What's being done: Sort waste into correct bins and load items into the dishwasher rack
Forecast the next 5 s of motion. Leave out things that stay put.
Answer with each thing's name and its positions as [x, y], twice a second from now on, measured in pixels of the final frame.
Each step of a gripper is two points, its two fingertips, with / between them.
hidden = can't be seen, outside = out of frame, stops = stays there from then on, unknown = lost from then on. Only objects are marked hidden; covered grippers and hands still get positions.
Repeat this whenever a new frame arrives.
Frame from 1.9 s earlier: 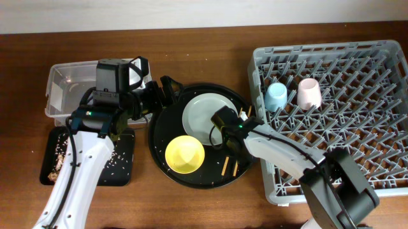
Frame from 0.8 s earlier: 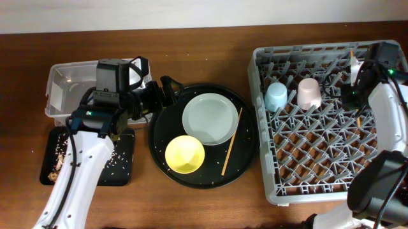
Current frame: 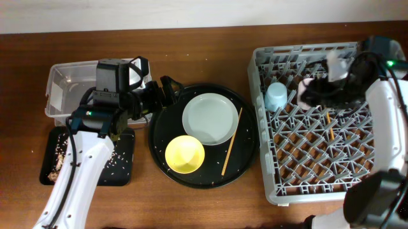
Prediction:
wooden chopstick: [231, 141] [231, 141] [231, 141] [231, 141] [232, 141] [275, 111] [337, 83] [349, 81] [330, 100] [326, 104] [326, 104]
robot's left gripper: [157, 99]/[182, 87] [157, 99]/[182, 87] [157, 99]/[182, 87] [157, 99]/[182, 87] [157, 99]/[182, 87] [157, 99]/[182, 87] [157, 99]/[182, 87] [157, 99]/[182, 87] [157, 99]/[182, 87] [157, 98]/[182, 87] [108, 110]/[127, 88]
robot's right gripper: [293, 101]/[311, 103] [221, 125]/[250, 132] [227, 143]/[234, 147] [230, 147]/[235, 149] [227, 151]/[232, 152] [240, 135]/[241, 135] [349, 93]/[349, 93] [350, 90]/[350, 90] [330, 90]/[344, 88] [234, 108]/[242, 107] [186, 151]/[196, 145]

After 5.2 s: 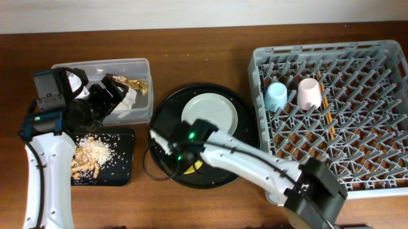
yellow bowl: [185, 155] [185, 154] [187, 153] [247, 136] [280, 122] [292, 135] [315, 161] [343, 203] [351, 214] [351, 214] [346, 212]
robot's right gripper: [170, 170]/[179, 160] [174, 171]/[178, 167] [177, 166]/[177, 166] [249, 135]/[249, 135] [284, 110]/[285, 110] [295, 107]/[295, 107] [310, 114]/[310, 114] [315, 122]/[317, 123] [386, 129]/[395, 143] [377, 205]/[379, 224] [357, 213]/[357, 227]

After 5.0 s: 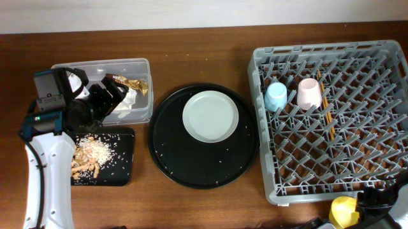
yellow bowl: [346, 212] [347, 212] [348, 212] [353, 211] [355, 211] [356, 211] [358, 211] [358, 212] [393, 164] [395, 112] [385, 117]
robot's right gripper: [357, 213]/[357, 227] [385, 211]/[386, 228] [362, 223]/outside [351, 228]/outside [354, 228]/outside [359, 225]/outside [359, 224]/outside outside outside outside [403, 96]/[403, 96]

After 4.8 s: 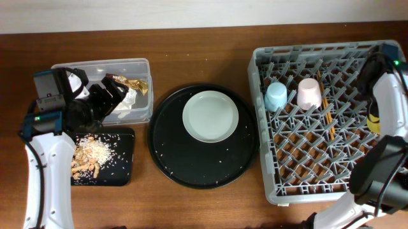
yellow bowl: [381, 118] [390, 115] [395, 114] [388, 112] [375, 119] [368, 130] [369, 134] stops
robot's right gripper: outside outside outside [388, 103]/[388, 102] [325, 112]/[344, 106] [286, 88]/[312, 90] [286, 74]/[312, 79] [290, 75]/[317, 80] [239, 91]/[247, 91] [205, 113]/[221, 109] [188, 130]/[204, 125]

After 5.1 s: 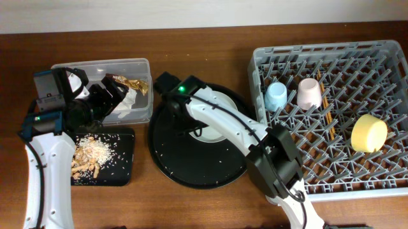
pale grey plate: [210, 116] [210, 116] [218, 122] [251, 116] [268, 117] [285, 119] [294, 123] [290, 122] stops
robot's right gripper: [182, 131]/[198, 126] [179, 132]/[190, 128] [194, 136]/[194, 136] [234, 118]/[235, 118] [301, 108]/[301, 108] [279, 118]/[279, 118] [303, 112]/[307, 113] [325, 87]/[348, 102] [336, 90]/[359, 114] [341, 88]/[365, 111] [286, 130]/[321, 126]

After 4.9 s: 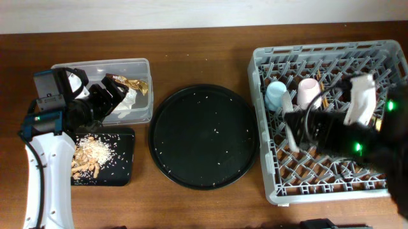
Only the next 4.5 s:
robot's left gripper: [108, 111]/[127, 88] [108, 111]/[127, 88] [108, 110]/[127, 88] [108, 111]/[127, 88] [108, 111]/[127, 88] [108, 111]/[127, 88] [107, 110]/[127, 88] [103, 139]/[126, 121] [110, 140]/[135, 137] [110, 148]/[137, 143]
robot's right gripper: [285, 119]/[320, 119] [315, 155]/[356, 145] [286, 138]/[322, 126] [275, 145]/[308, 135] [279, 143]/[313, 135] stops

